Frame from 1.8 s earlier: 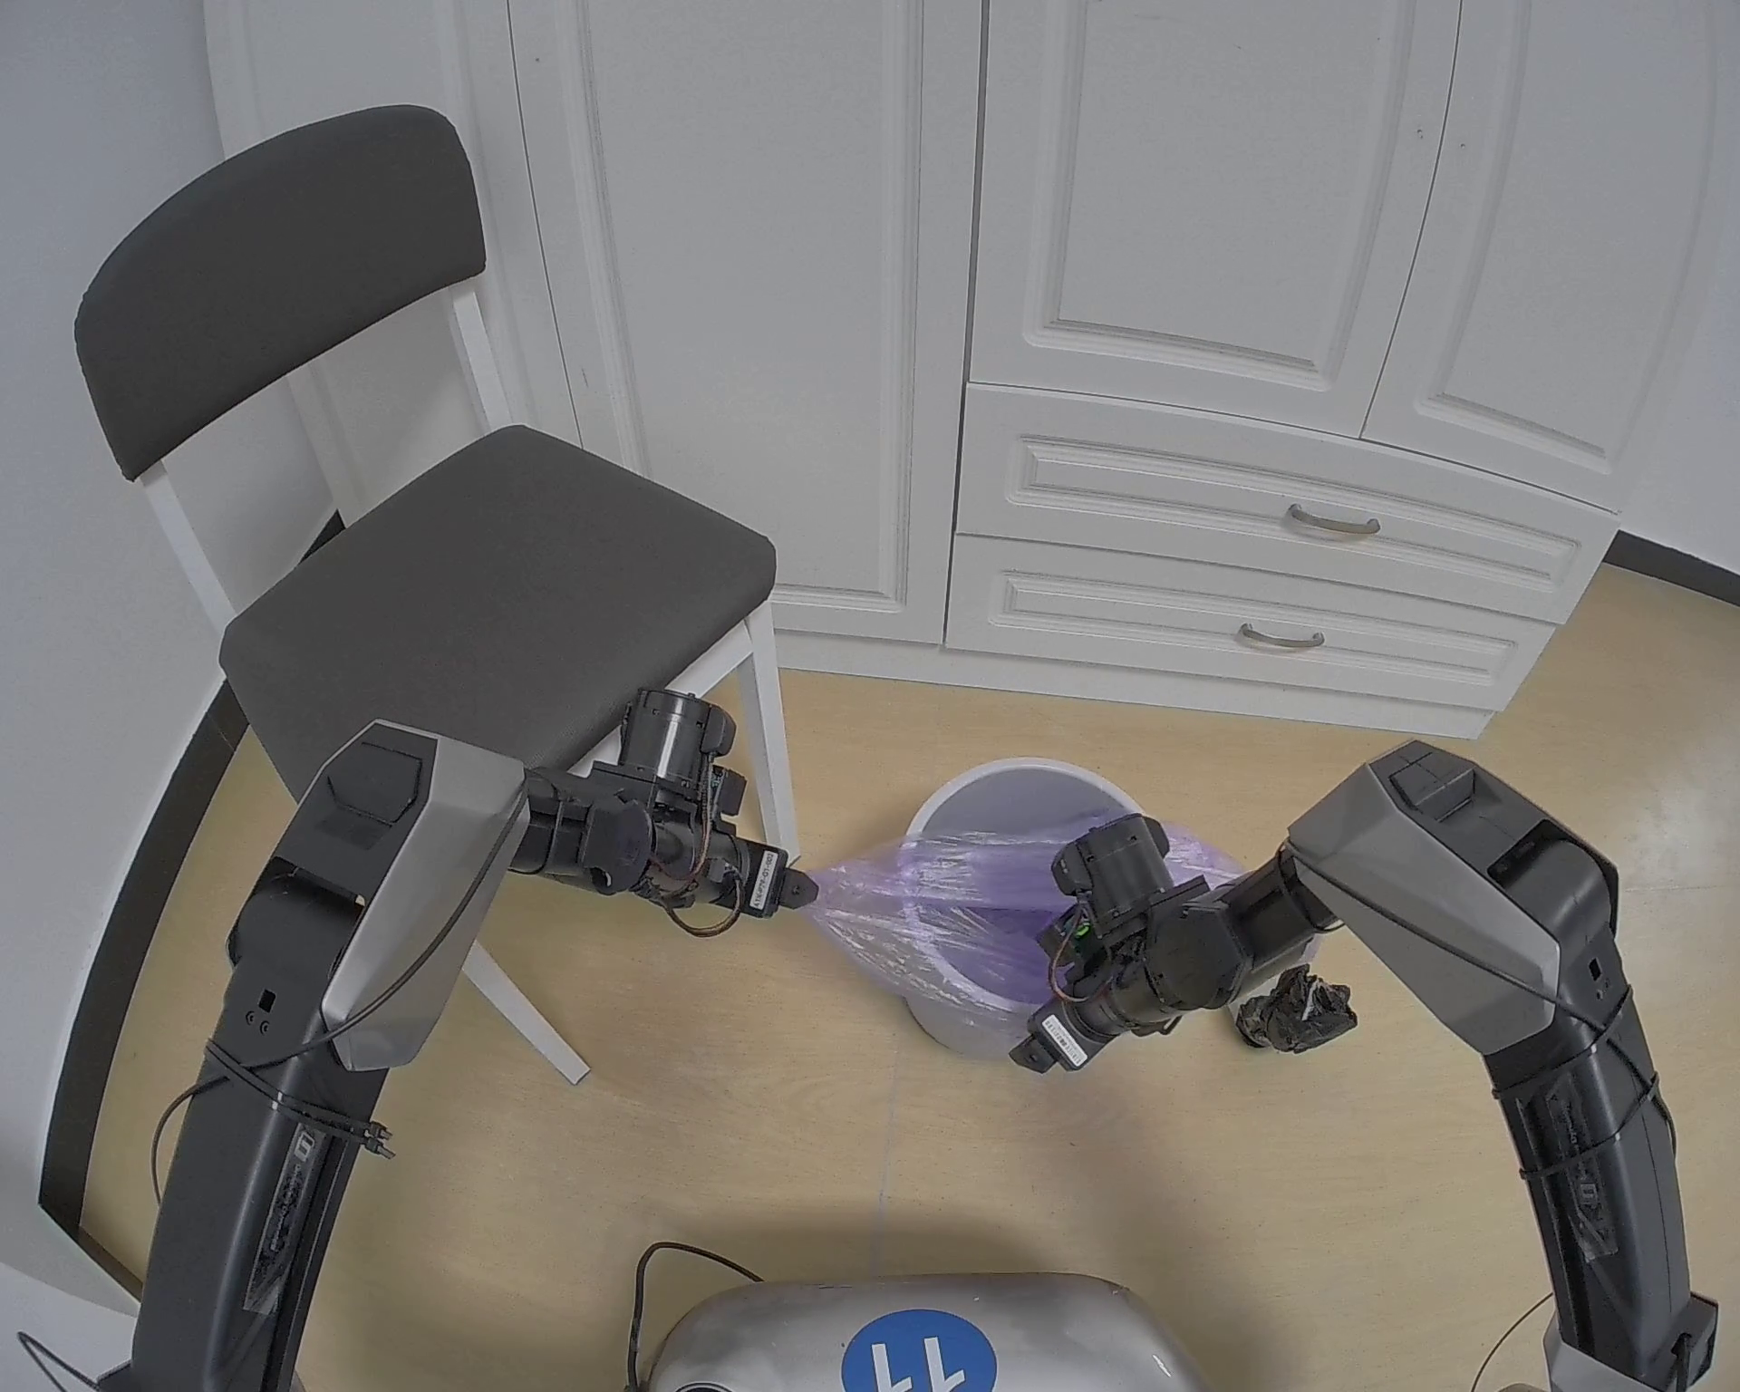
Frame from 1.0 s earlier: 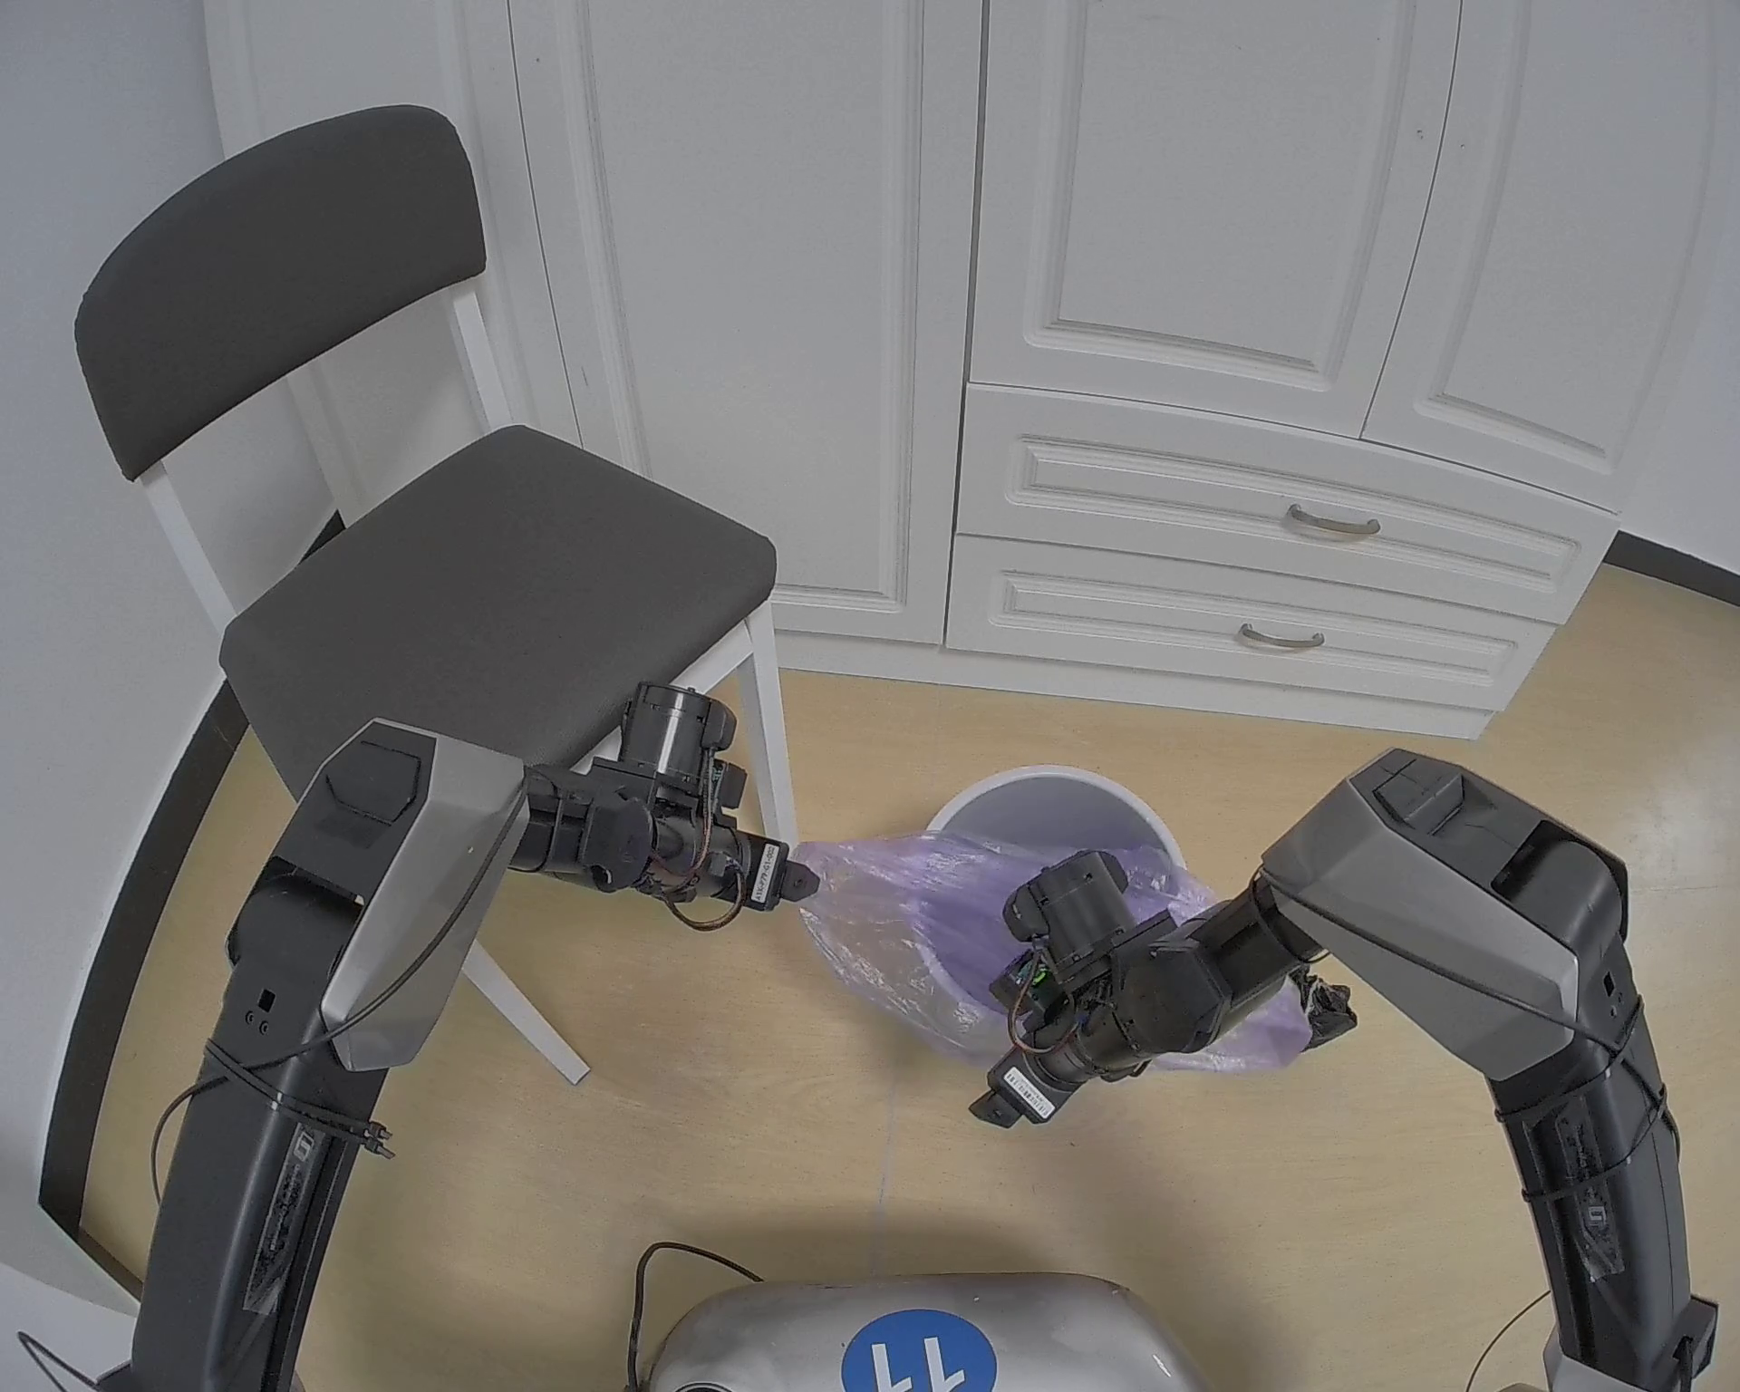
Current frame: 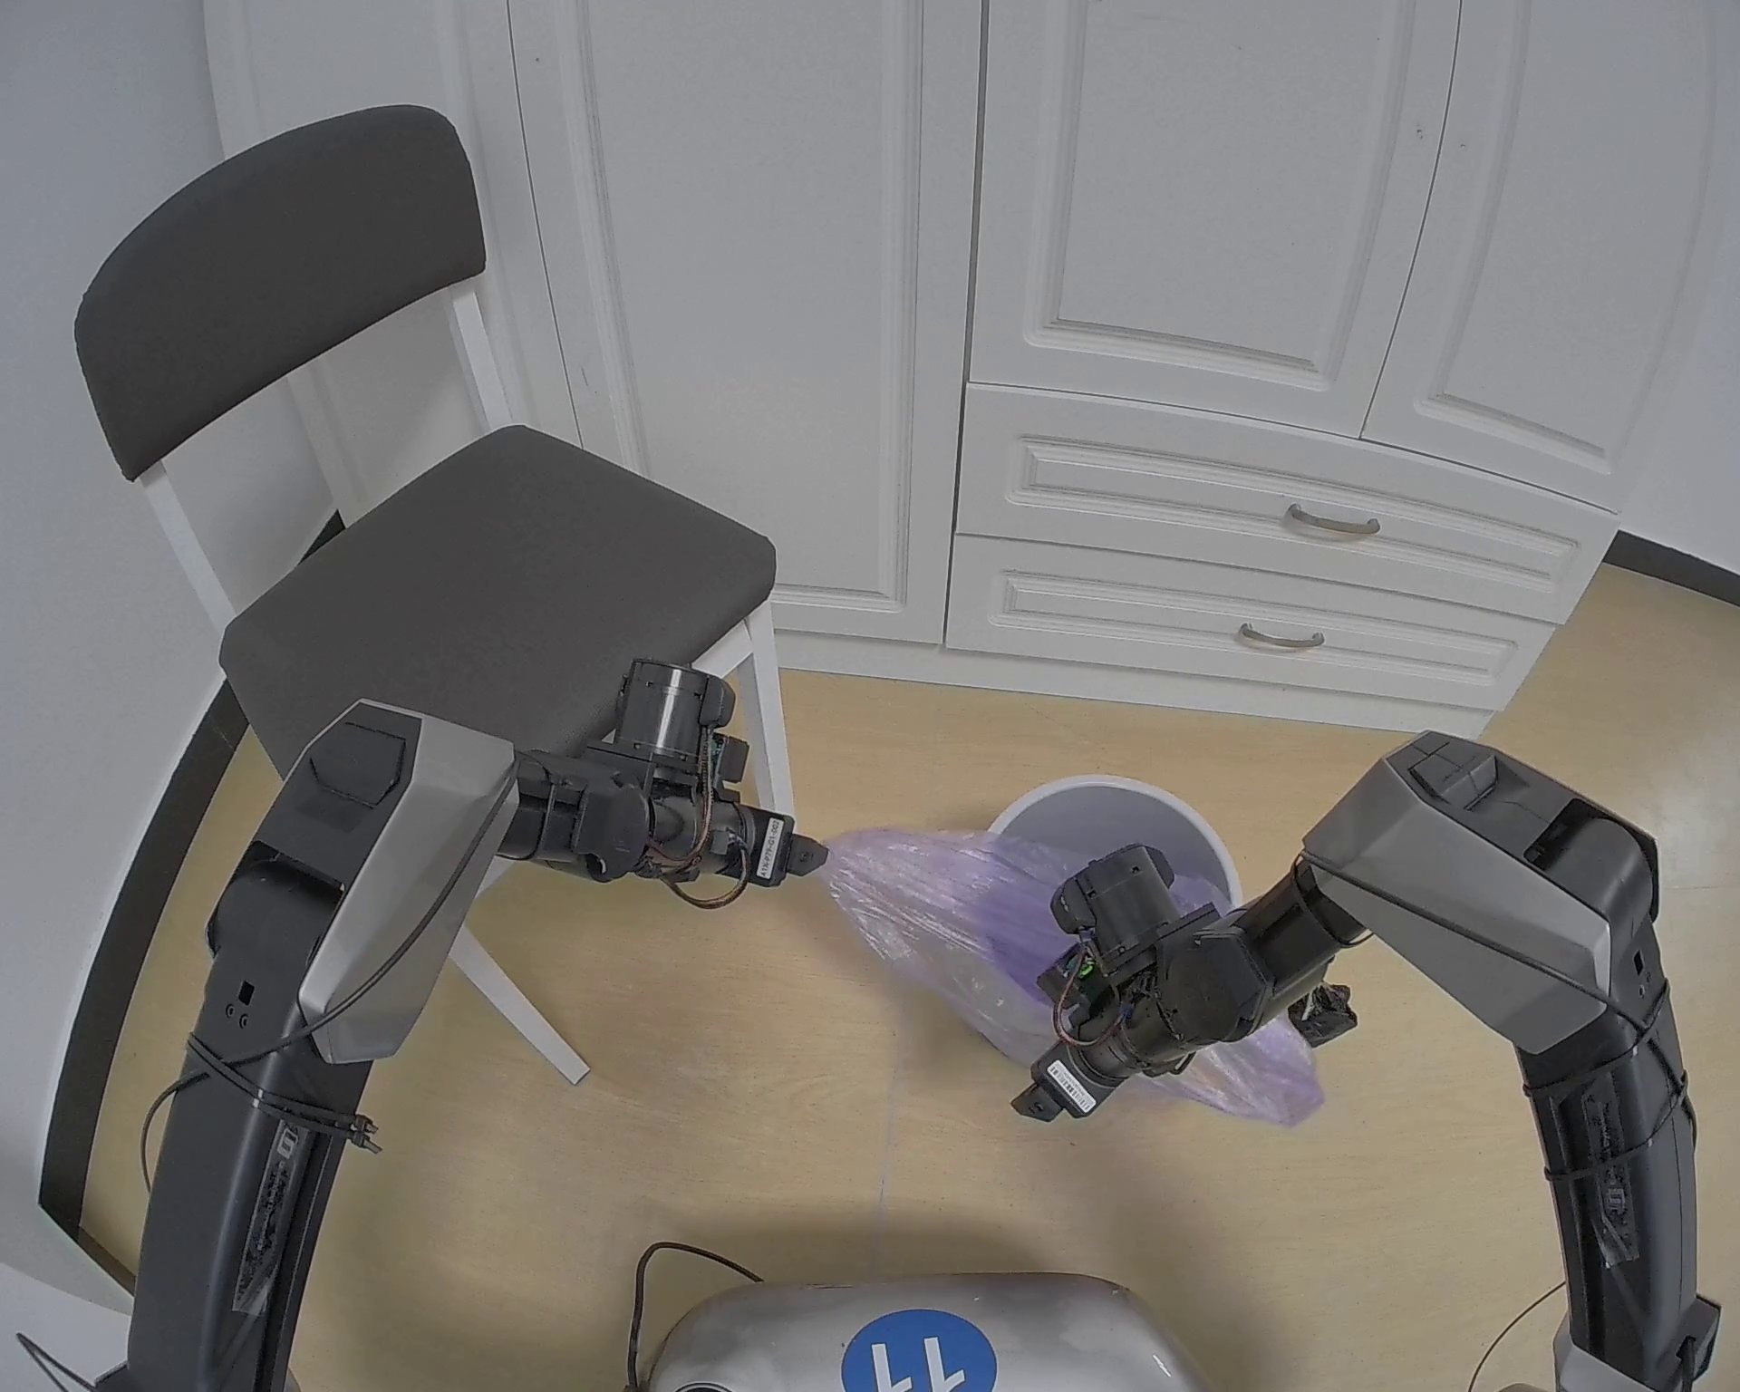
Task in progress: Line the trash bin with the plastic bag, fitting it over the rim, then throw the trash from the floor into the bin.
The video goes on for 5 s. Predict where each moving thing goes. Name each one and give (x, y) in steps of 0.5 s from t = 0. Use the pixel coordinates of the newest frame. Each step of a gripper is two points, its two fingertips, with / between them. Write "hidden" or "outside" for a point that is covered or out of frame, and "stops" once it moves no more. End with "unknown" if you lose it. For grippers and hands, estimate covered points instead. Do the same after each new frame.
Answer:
purple plastic bag: (1071, 968) (1074, 950) (1077, 947) (1080, 945) (1081, 925) (1086, 888) (1079, 865) stops
robot's left gripper: (714, 822)/(818, 850) (756, 794)/(863, 810) (770, 805)/(876, 823) (770, 807)/(876, 825) (767, 804)/(873, 822) (775, 769)/(881, 782) (785, 755)/(890, 768) (786, 762)/(892, 777) stops
robot's right gripper: (1022, 1104)/(1105, 1022) (1021, 1032)/(1109, 954) (1054, 919)/(1149, 854) (1077, 949)/(1167, 875) (1131, 879)/(1145, 868) (1157, 758)/(1162, 756) (1144, 723)/(1149, 722) (1109, 712)/(1195, 691) (1134, 827)/(1236, 774) (1214, 847)/(1311, 794) (1231, 787)/(1328, 751)

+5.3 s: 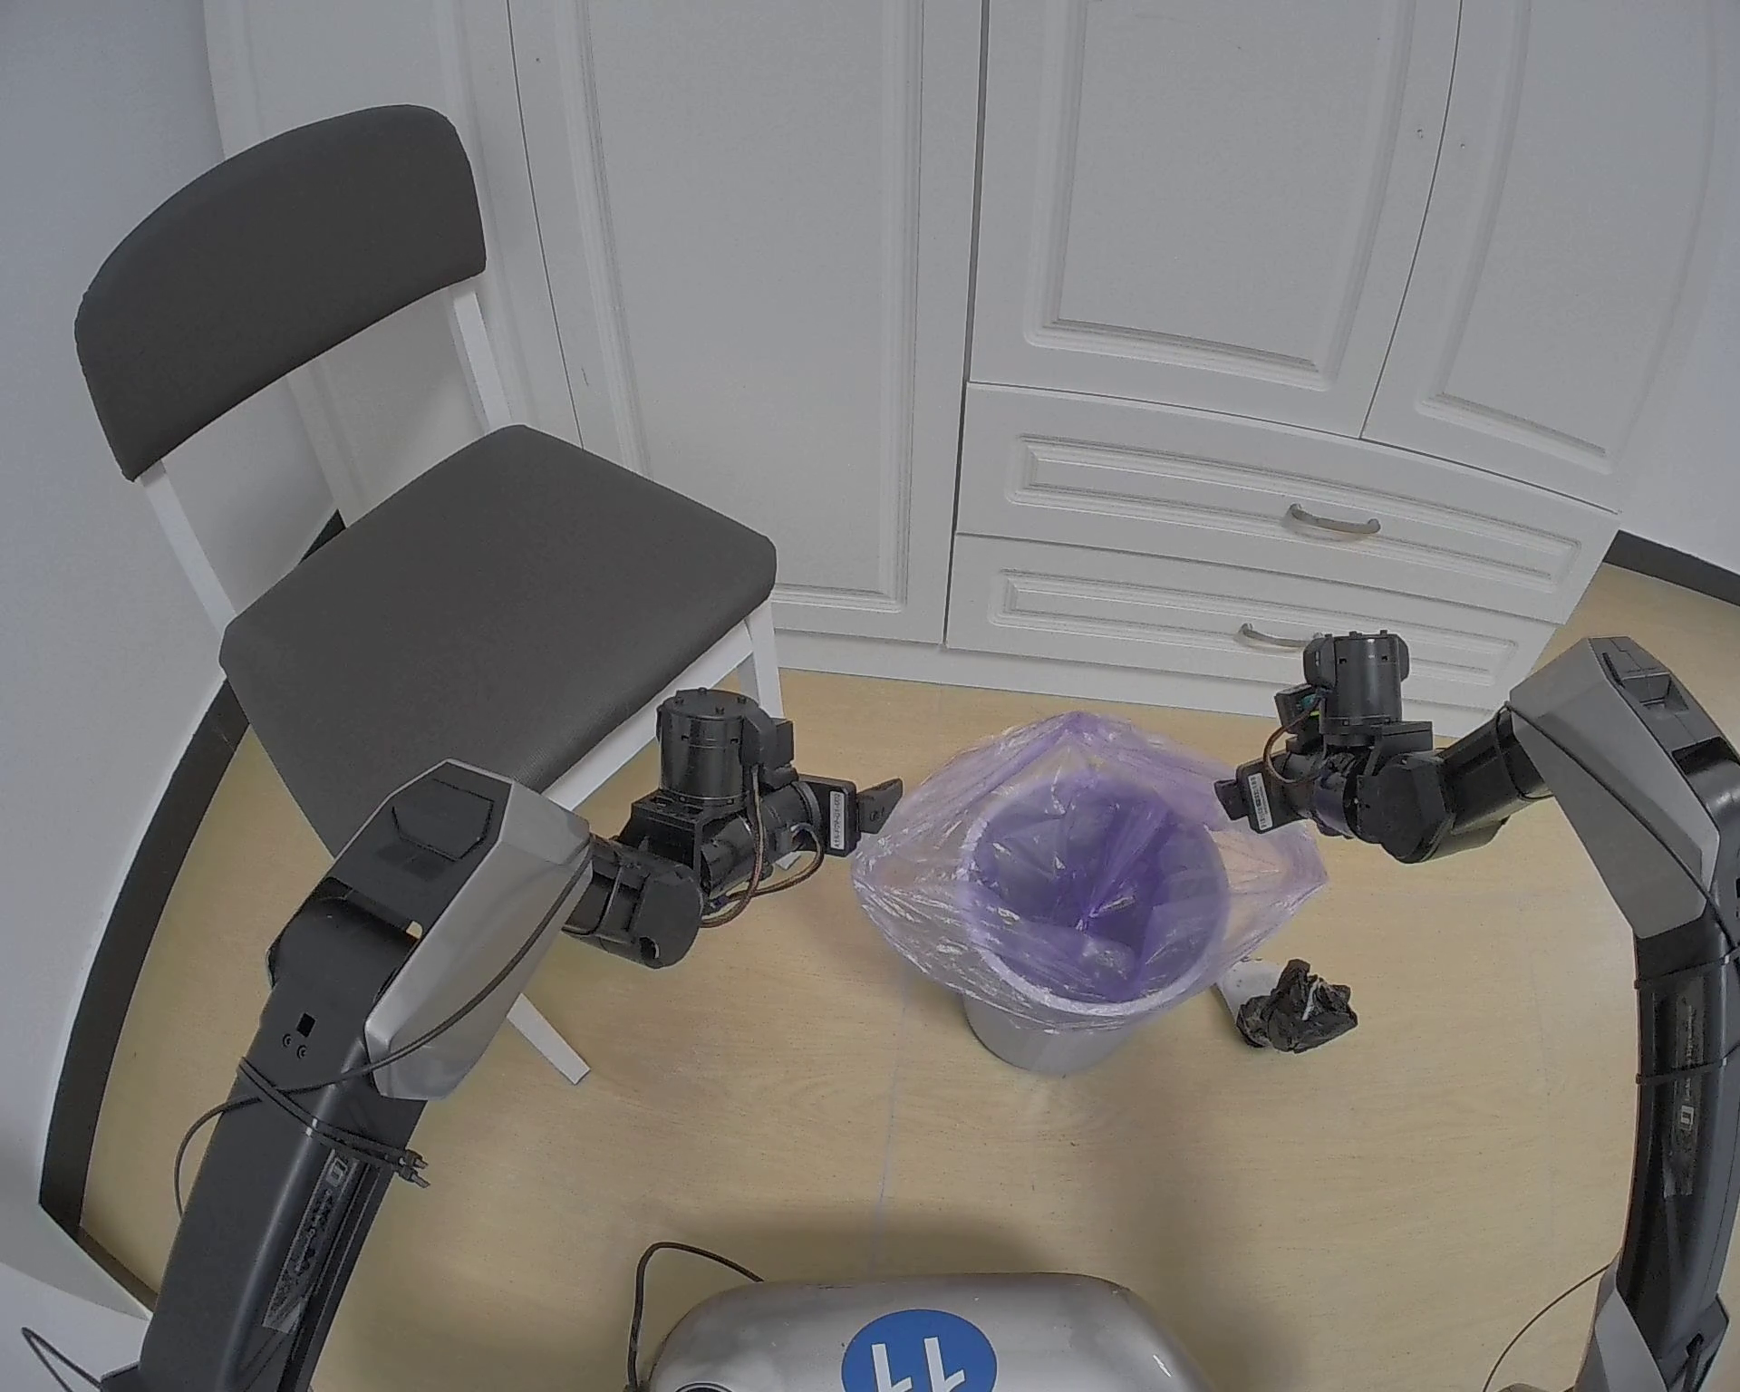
purple plastic bag: (1085, 870) (1085, 870) (1085, 870) (1085, 870) (1085, 870) (1085, 873) (1084, 874) (1082, 875) (1077, 875) (1060, 894) (1036, 930)
white trash bin: (1087, 919) (1087, 919) (1087, 919) (1087, 919) (1087, 919) (1087, 919) (1087, 919) (1087, 919) (1087, 919) (1087, 919) (1049, 946)
robot's left gripper: (788, 767)/(893, 782) (791, 768)/(896, 783) (810, 777)/(919, 796) (881, 779)/(1008, 812) (842, 766)/(975, 807) (826, 733)/(952, 767) (852, 787)/(966, 827) (825, 788)/(936, 821) (790, 787)/(901, 809) stops
robot's right gripper: (1225, 786)/(1323, 749) (1217, 802)/(1314, 763) (1147, 792)/(1253, 761) (966, 804)/(1091, 736) (964, 746)/(1102, 682) (1140, 691)/(1264, 663) (1202, 746)/(1301, 739) (1244, 781)/(1340, 773) (1225, 775)/(1316, 775) (1192, 831)/(1281, 834) (1171, 927)/(1262, 915)

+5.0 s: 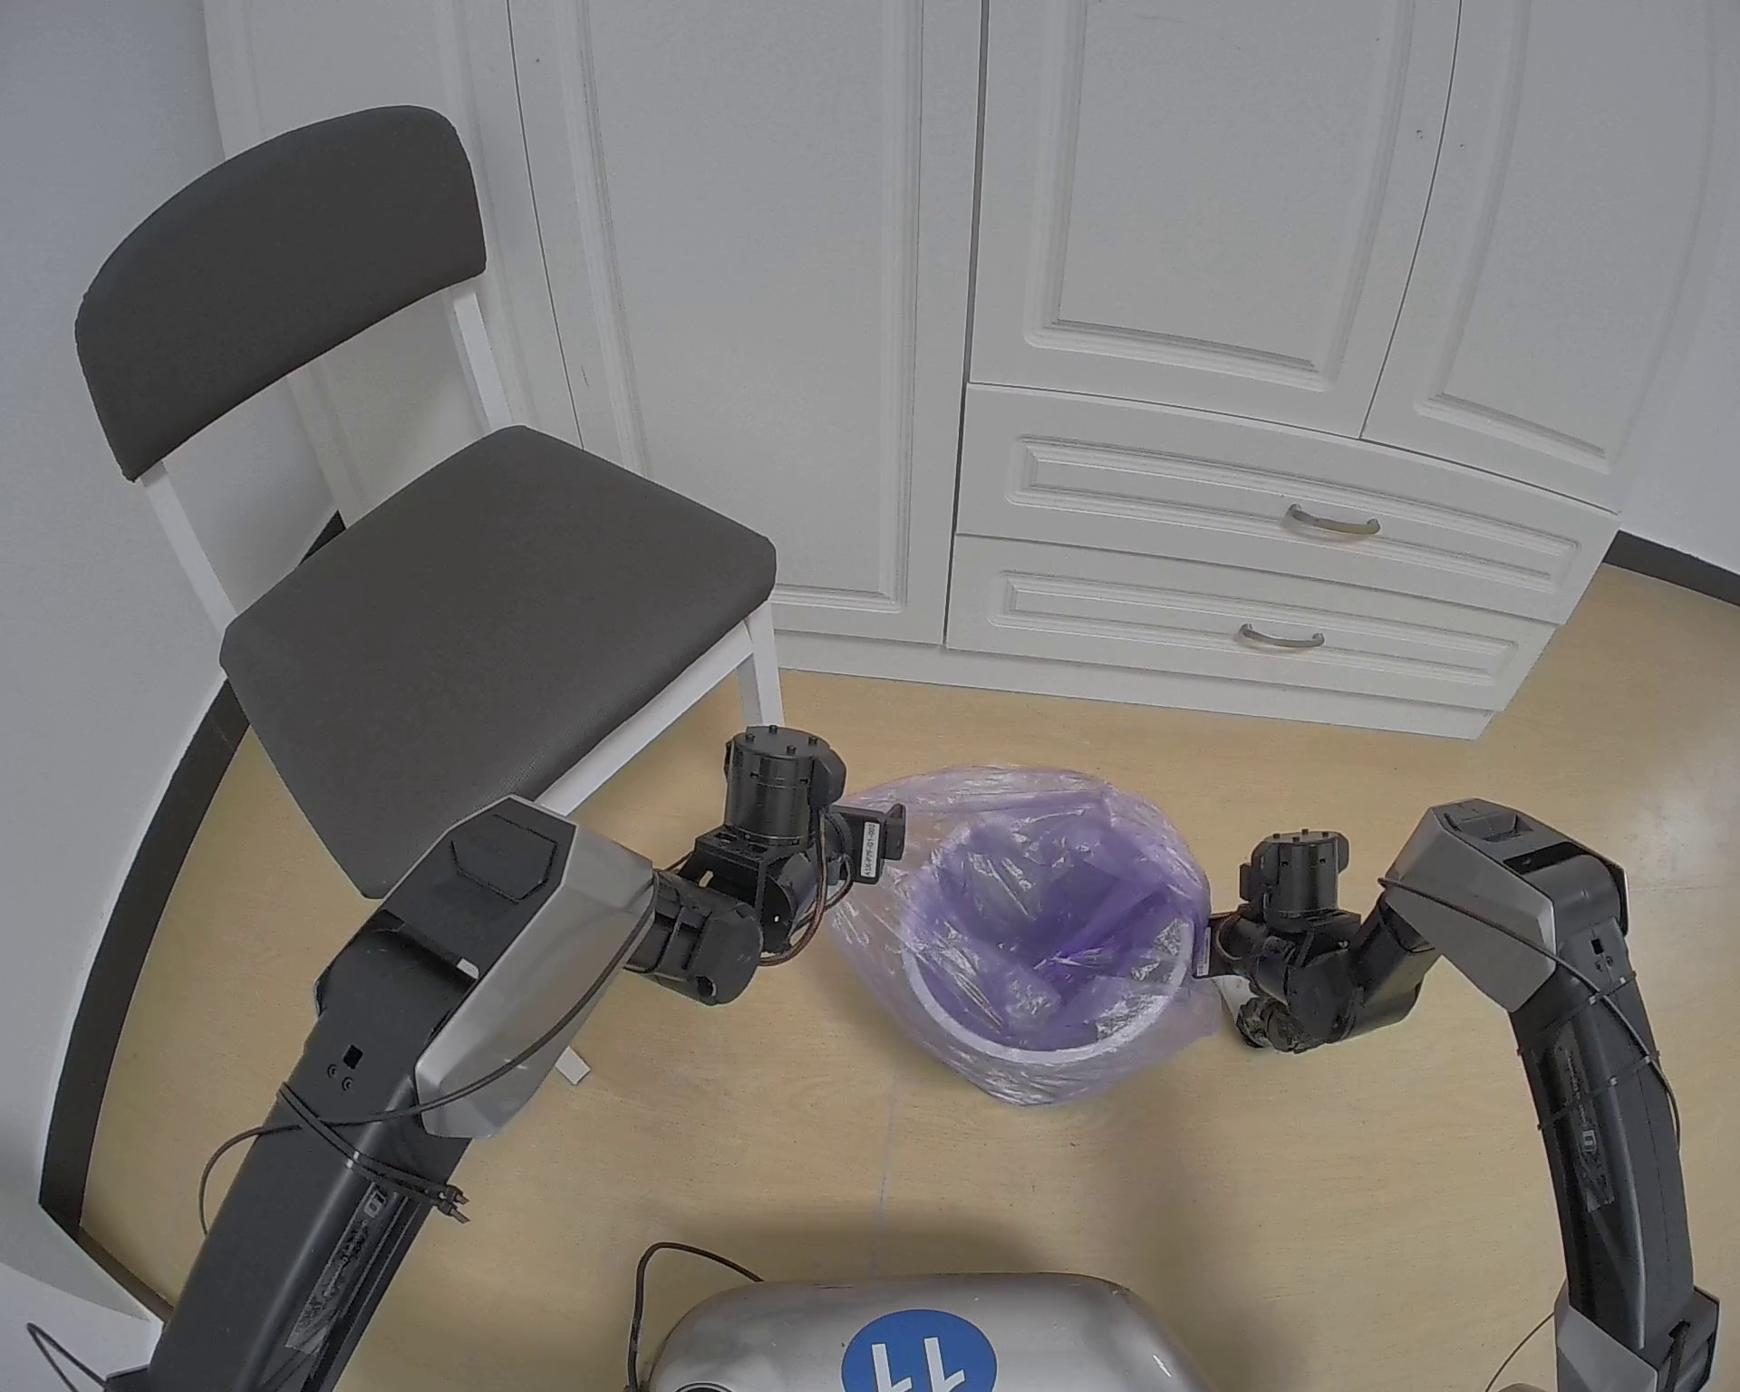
purple plastic bag: (1036, 930) (1055, 942) (1074, 954) (1063, 962) (1047, 992) (1093, 1001) (1085, 1001) (1085, 1001) (1087, 1001) (1096, 990) (1101, 992)
white trash bin: (1049, 946) (1066, 965) (1082, 984) (1074, 987) (1033, 1014) (1090, 1025) stops
robot's left gripper: (782, 792)/(895, 807) (767, 787)/(884, 805) (775, 779)/(893, 798) (775, 787)/(893, 806) (768, 813)/(888, 835) (766, 824)/(887, 844) (769, 830)/(891, 850) (773, 836)/(897, 855) (787, 845)/(913, 863) (789, 848)/(914, 867) (799, 834)/(922, 851)
robot's right gripper: (1171, 927)/(1262, 915) (1195, 932)/(1287, 902) (1229, 827)/(1318, 805) (1177, 893)/(1259, 869) (1181, 988)/(1260, 950) (1279, 883)/(1361, 840) (1235, 835)/(1320, 787) (1187, 953)/(1273, 905) (1184, 949)/(1276, 908) (1245, 931)/(1334, 899) (1254, 920)/(1340, 895)

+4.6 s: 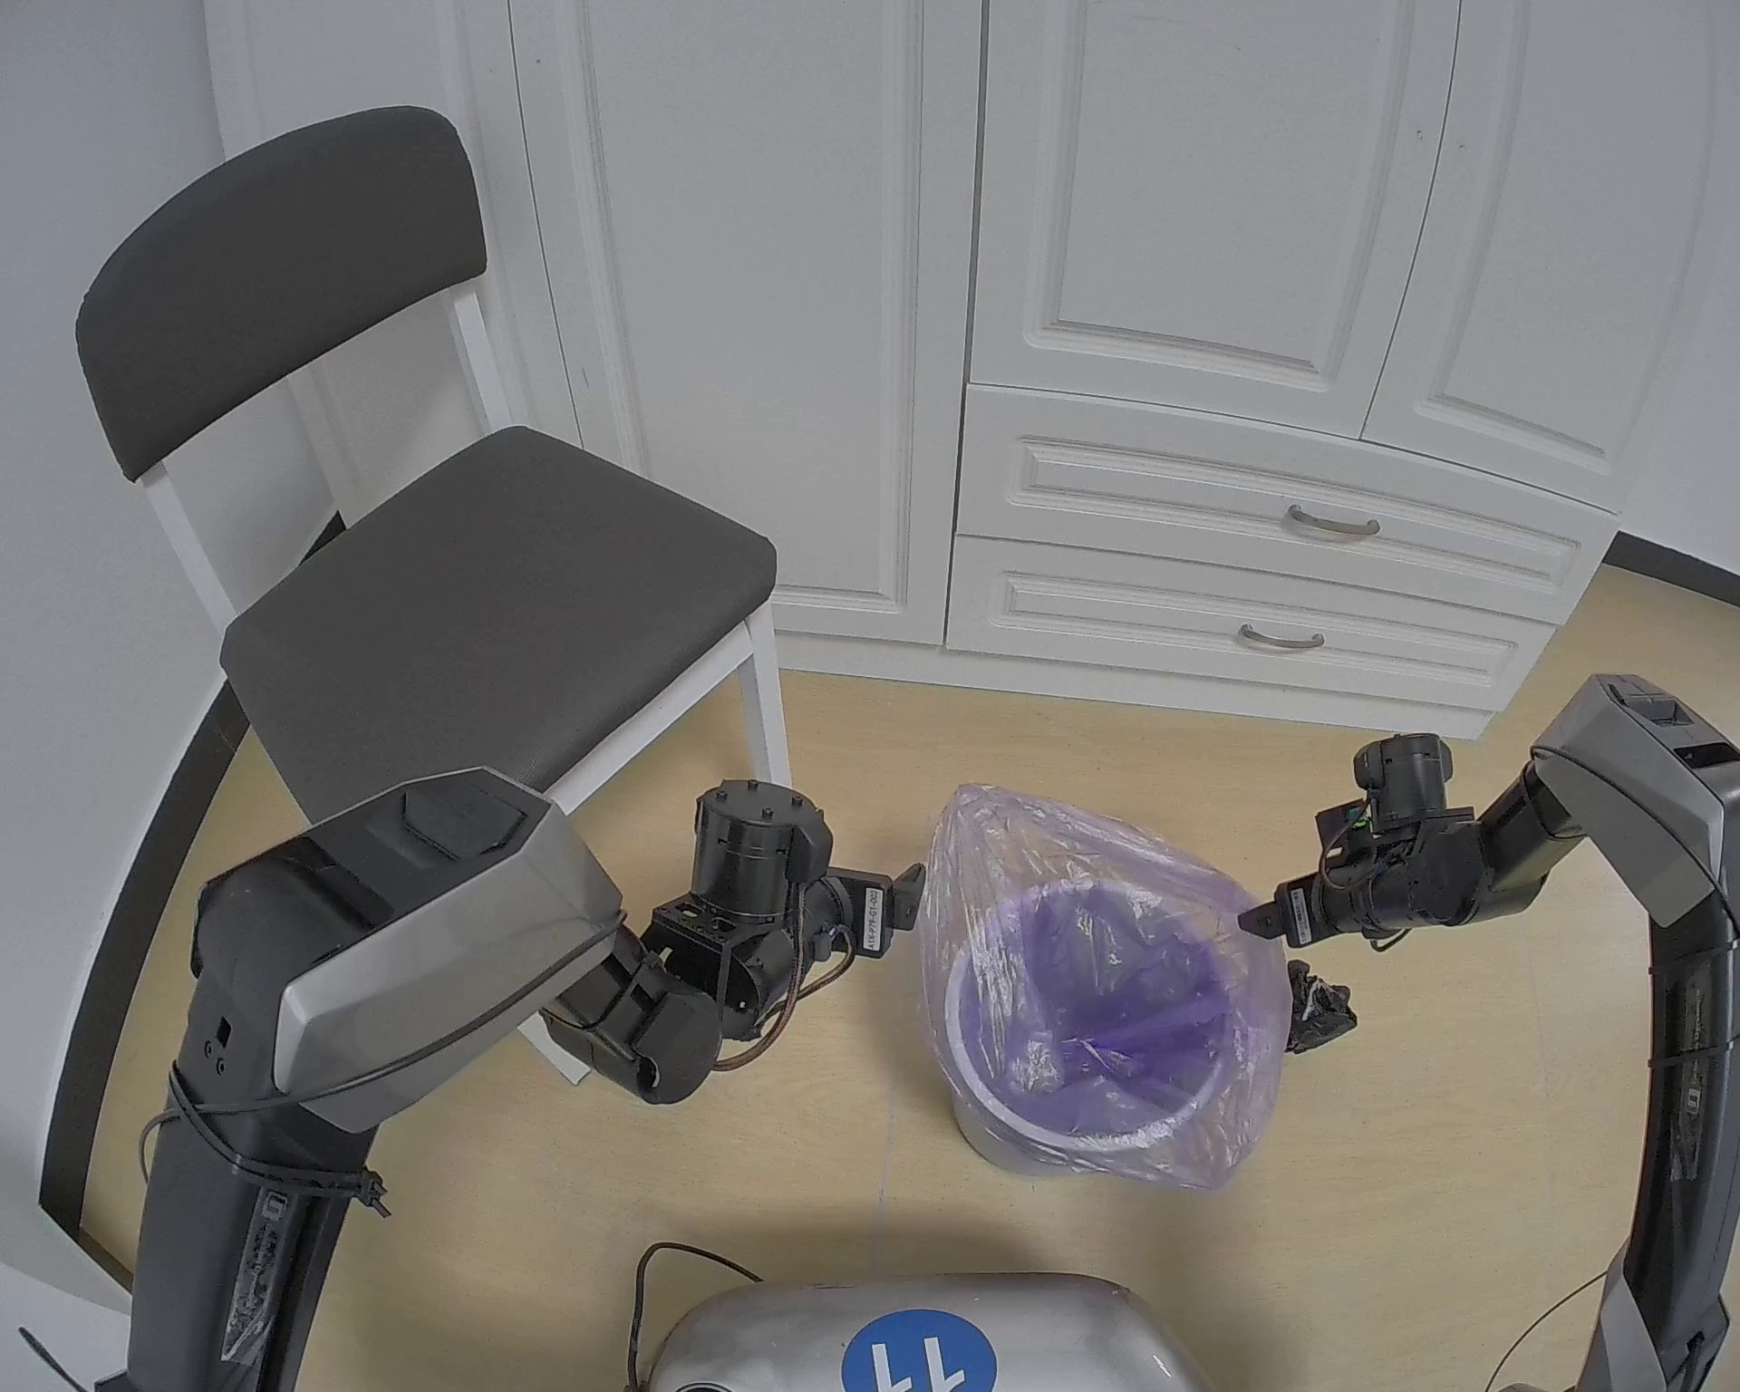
purple plastic bag: (1098, 987) (1101, 993) (1103, 1000) (1097, 1012) (1087, 1030) (1076, 1039) (1070, 1038) (1069, 1036) (1067, 1036) (1063, 1028) (1080, 1018)
robot's left gripper: (790, 849)/(914, 868) (804, 831)/(926, 849) (855, 841)/(969, 863) (837, 872)/(942, 895) (814, 940)/(912, 967) (796, 959)/(894, 986) (794, 954)/(892, 981) (771, 943)/(875, 971) (753, 919)/(862, 948) (742, 905)/(853, 933) (742, 898)/(853, 927)
robot's right gripper: (1250, 920)/(1338, 889) (1250, 927)/(1336, 903) (1233, 947)/(1318, 931) (1224, 962)/(1310, 945) (1219, 977)/(1304, 963) (1215, 971)/(1302, 961) (1209, 953)/(1299, 948) (1304, 939)/(1387, 900) (1279, 1039)/(1343, 984) (1220, 990)/(1293, 953) (1197, 903)/(1280, 900)

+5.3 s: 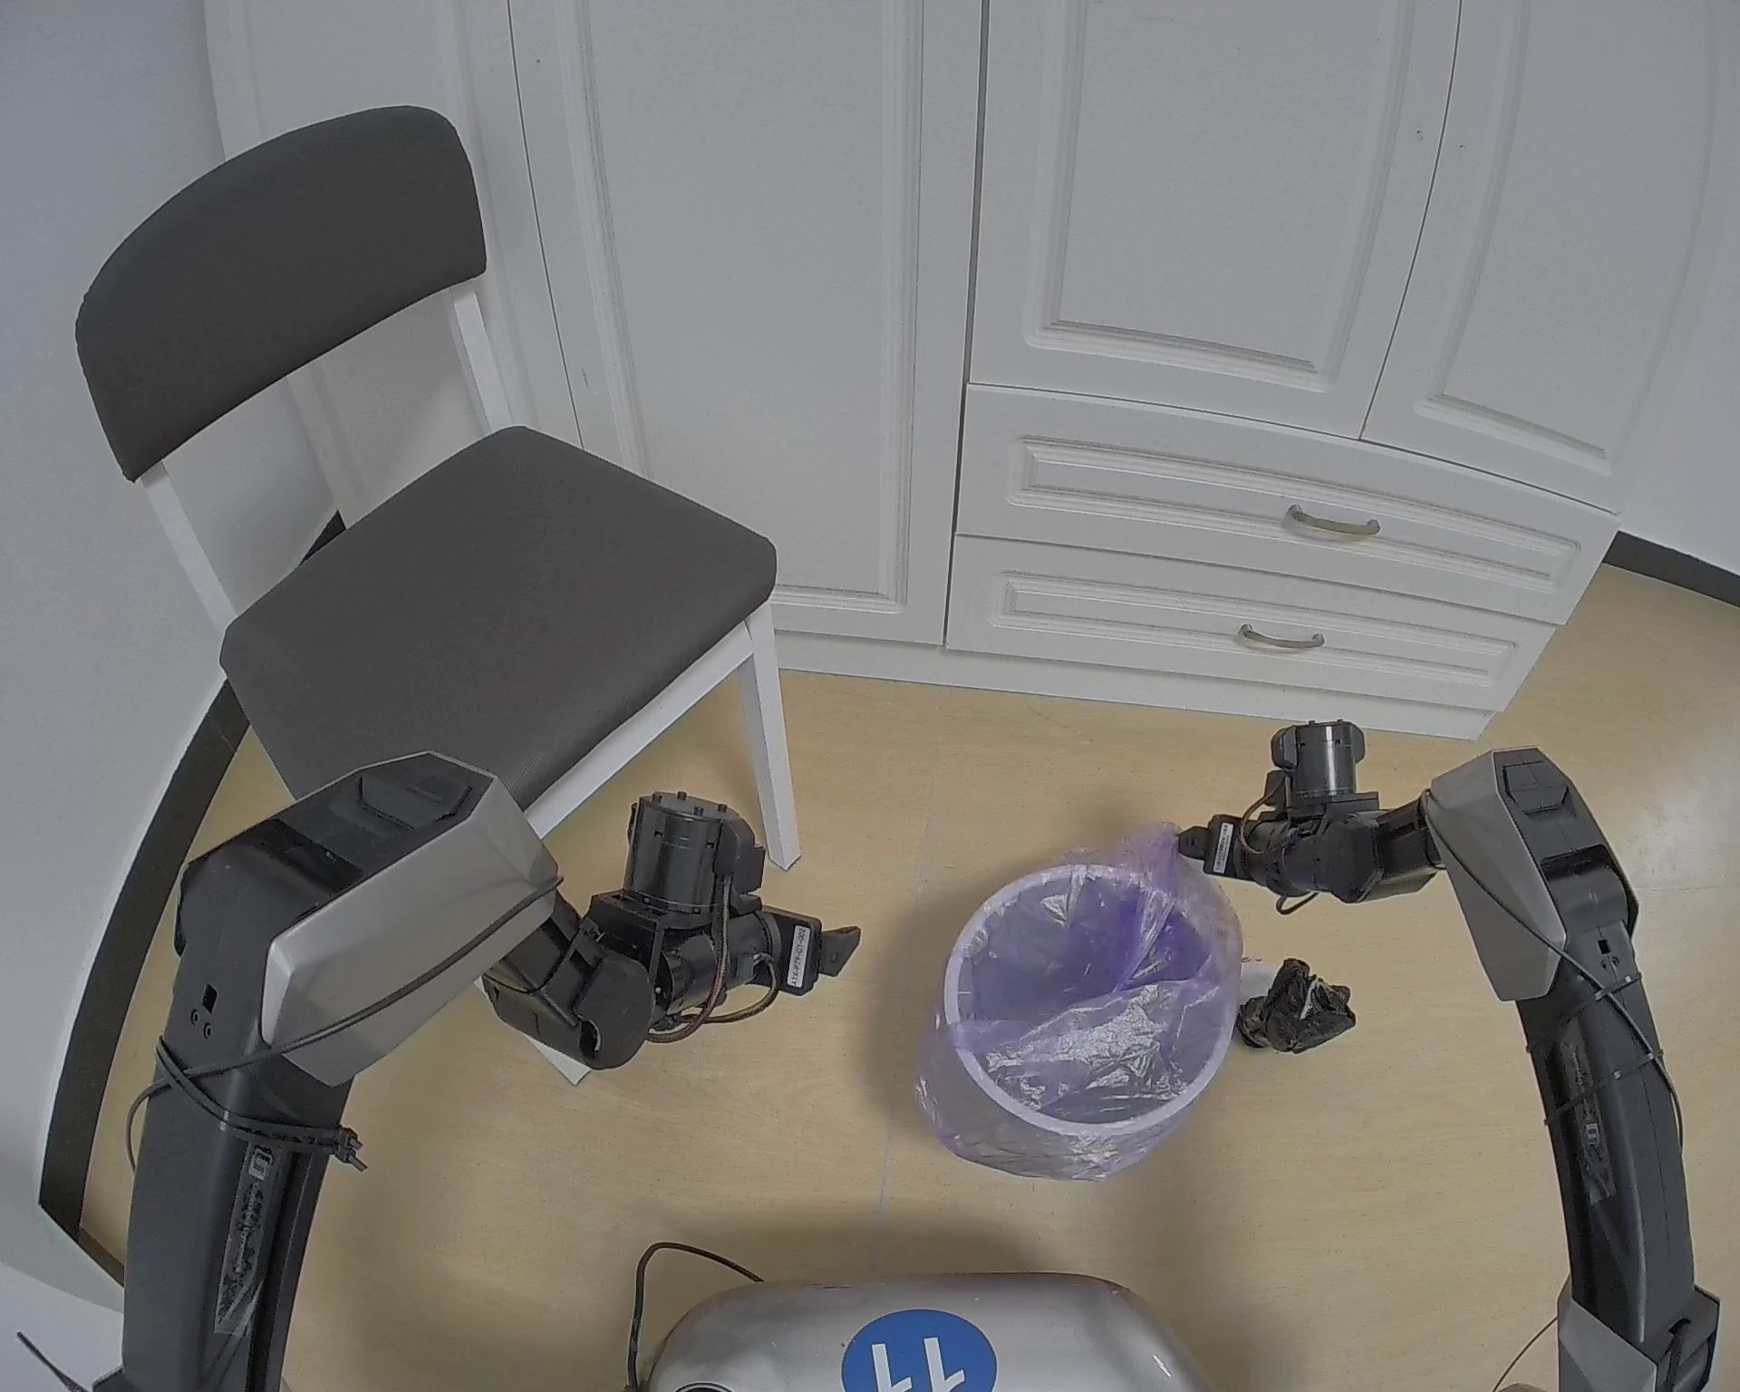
robot's left gripper: (739, 901)/(851, 930) (736, 908)/(848, 937) (734, 912)/(847, 942) (730, 923)/(843, 954) (732, 919)/(844, 950) (733, 911)/(846, 941) (733, 918)/(847, 944) (730, 894)/(852, 923) (634, 798)/(771, 813) (543, 720)/(685, 724) (528, 688)/(671, 688)
robot's right gripper: (1181, 844)/(1264, 860) (1241, 887)/(1326, 875) (1285, 870)/(1369, 868) (1292, 919)/(1363, 937) (1252, 958)/(1332, 952) (1204, 966)/(1287, 951) (1236, 950)/(1323, 936) (1242, 886)/(1343, 861) (1121, 948)/(1227, 900) (1073, 943)/(1176, 903) (1097, 1057)/(1193, 988)

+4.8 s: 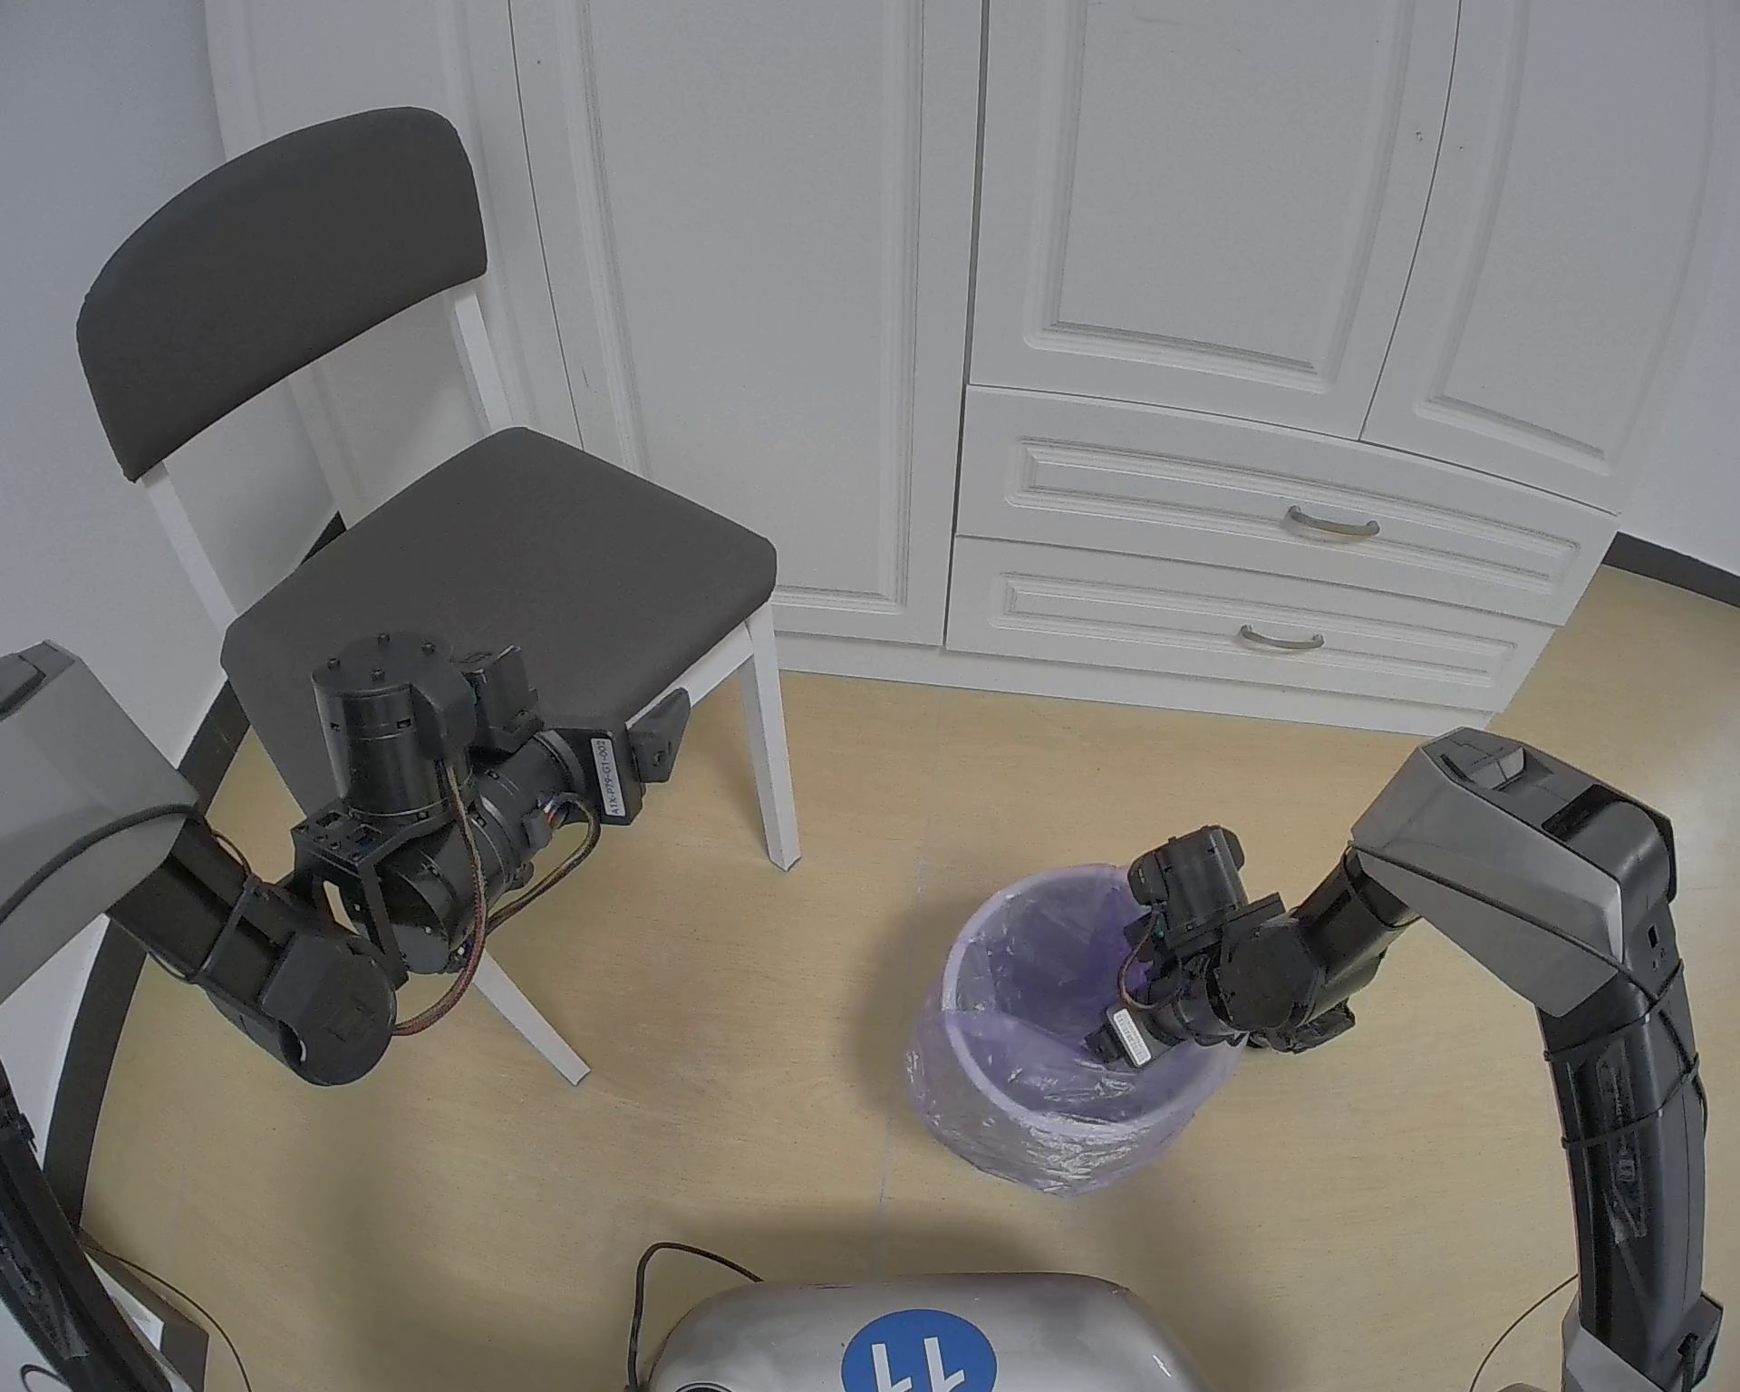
robot's left gripper: (532, 694)/(675, 695) (525, 690)/(668, 690) (523, 694)/(667, 696) (521, 674)/(666, 674) (518, 672)/(664, 671) (513, 712)/(667, 728) (445, 765)/(605, 788) (349, 762)/(502, 773) (316, 753)/(463, 756) (312, 744)/(459, 745) (301, 716)/(448, 711)
robot's right gripper: (1100, 1035)/(1195, 974) (1104, 1088)/(1194, 1005) (1121, 1135)/(1200, 1036) (1104, 1108)/(1190, 1028) (1107, 1115)/(1194, 1033) (1131, 1092)/(1217, 995) (1240, 919)/(1332, 862) (1290, 895)/(1372, 881) (1279, 966)/(1358, 952) (1272, 994)/(1352, 975) (1306, 990)/(1311, 989)

